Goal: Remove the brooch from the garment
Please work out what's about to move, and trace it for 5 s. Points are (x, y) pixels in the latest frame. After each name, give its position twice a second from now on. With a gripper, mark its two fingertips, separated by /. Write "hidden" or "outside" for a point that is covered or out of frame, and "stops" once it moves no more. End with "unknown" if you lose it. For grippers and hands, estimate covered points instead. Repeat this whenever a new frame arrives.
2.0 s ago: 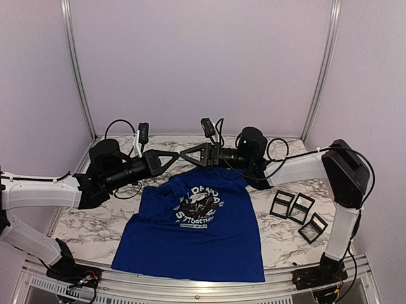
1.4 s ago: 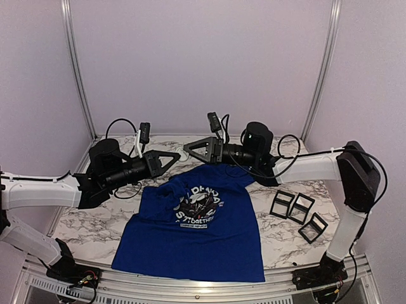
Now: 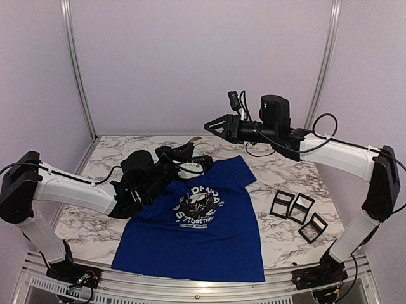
orange and green round brooch: (195, 140) (194, 142) (193, 144) (193, 145) (199, 150) (219, 158) (252, 175) (275, 196) (287, 206) (297, 210) (293, 210)
robot's left gripper: (192, 145)/(192, 145) (190, 150)/(191, 150) (192, 151)/(192, 152) (193, 152)/(193, 152) (189, 144)/(194, 161) (179, 144)/(195, 168) (170, 143)/(194, 165) (162, 140)/(188, 159) (163, 142)/(189, 161) (164, 143)/(190, 161) (167, 146)/(192, 164)
robot's right gripper: (205, 127)/(211, 130) (196, 142)/(200, 145) (197, 142)/(198, 144) (197, 145)/(198, 145) (202, 147)/(202, 147) (222, 154)/(222, 154) (259, 172)/(259, 172) (280, 197)/(280, 197) (289, 202)/(289, 202) (300, 211)/(300, 211) (298, 207)/(298, 207)

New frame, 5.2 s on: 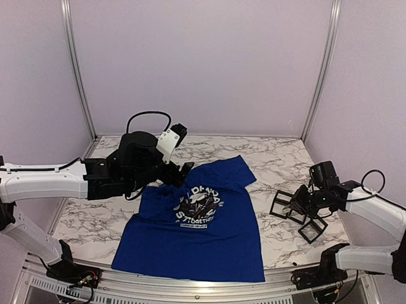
orange and green round brooch: (287, 209) (283, 205) (282, 204) (282, 205) (280, 204) (279, 200) stops
robot's left gripper: (167, 146)/(192, 164) (168, 147)/(193, 165) (169, 149)/(193, 168) (169, 150)/(193, 168) (170, 150)/(193, 168) (170, 150)/(193, 168) (170, 151)/(194, 169) (169, 152)/(194, 167) (149, 166)/(173, 168) (145, 206)/(164, 208) (154, 209)/(169, 211)
robot's right gripper: (291, 205)/(291, 205) (284, 200)/(284, 200) (283, 203)/(284, 203) (283, 203)/(283, 204) (282, 203)/(282, 204) (281, 194)/(283, 196) (282, 193)/(287, 198) (277, 191)/(286, 198) (245, 173)/(256, 177) (203, 181)/(213, 177) (193, 182)/(202, 176)

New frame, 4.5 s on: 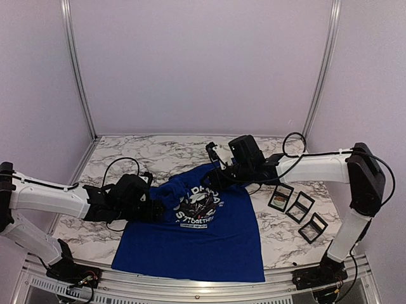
white-backed round brooch: hidden (181, 200) (178, 200) (172, 199) (167, 195) (166, 194) (165, 194) (163, 192) (157, 187) (155, 189) (153, 192)
robot's left gripper: (146, 206)/(165, 208) (155, 210)/(169, 212) (159, 205)/(159, 205) (152, 192)/(152, 192) (149, 183)/(149, 183) (148, 181)/(148, 181) (148, 181)/(148, 181) (149, 180)/(149, 180) (149, 179)/(149, 179) (146, 178)/(153, 176) (133, 185)/(148, 179)
robot's right gripper: (201, 182)/(211, 178) (192, 181)/(202, 176) (186, 182)/(194, 176) (179, 181)/(187, 174) (170, 189)/(179, 177) (169, 188)/(179, 176) (167, 191)/(177, 178) (169, 193)/(179, 181) (170, 191)/(170, 191) (165, 190)/(165, 190) (164, 189)/(164, 189)

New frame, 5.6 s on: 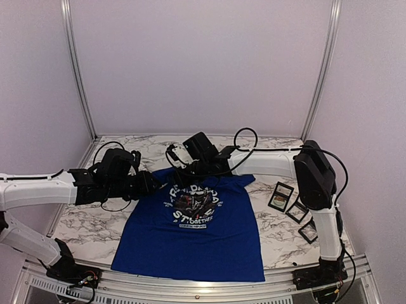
white-backed round brooch: (163, 186) (164, 190) (165, 189) hidden hidden hidden hidden hidden (170, 187) stops
robot's left gripper: (152, 188)/(161, 184) (163, 182)/(170, 177) (170, 182)/(175, 178) (171, 187)/(175, 184) (163, 182)/(170, 176) (164, 184)/(173, 176) (166, 185)/(171, 180) (167, 186)/(168, 184) stops

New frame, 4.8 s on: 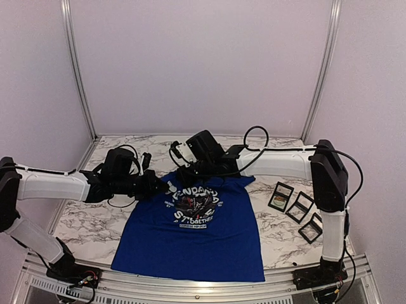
robot's left gripper: (168, 187)/(168, 187) (168, 186)/(168, 186) (172, 185)/(172, 185) (174, 183)/(174, 183) (173, 183)/(173, 183) (173, 182)/(173, 182) (173, 182)/(173, 182) (172, 183)/(172, 183) (170, 185)/(171, 181) (168, 180)/(169, 177) (169, 177)/(171, 174)
robot's right gripper: (178, 178)/(178, 178) (180, 180)/(182, 180) (186, 173)/(197, 171) (184, 179)/(192, 182) (178, 179)/(184, 184) (179, 178)/(182, 181) (178, 177)/(180, 180) stops

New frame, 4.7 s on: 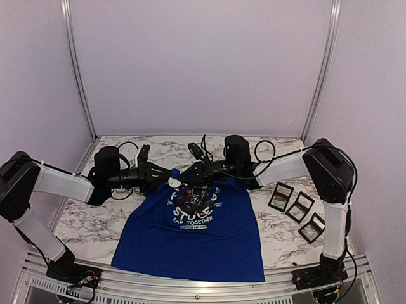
robot's left gripper: (170, 177)/(171, 173) (169, 178)/(170, 176) (168, 183)/(169, 182) (168, 183)/(169, 182) (170, 184)/(170, 184) (173, 186)/(173, 186) stops
robot's right gripper: (179, 179)/(179, 179) (178, 180)/(178, 180) (178, 181)/(178, 181) (178, 181)/(178, 181) (178, 182)/(178, 182) (177, 177)/(178, 182) (178, 177)/(180, 181) (180, 181)/(184, 183) (179, 183)/(183, 185) stops

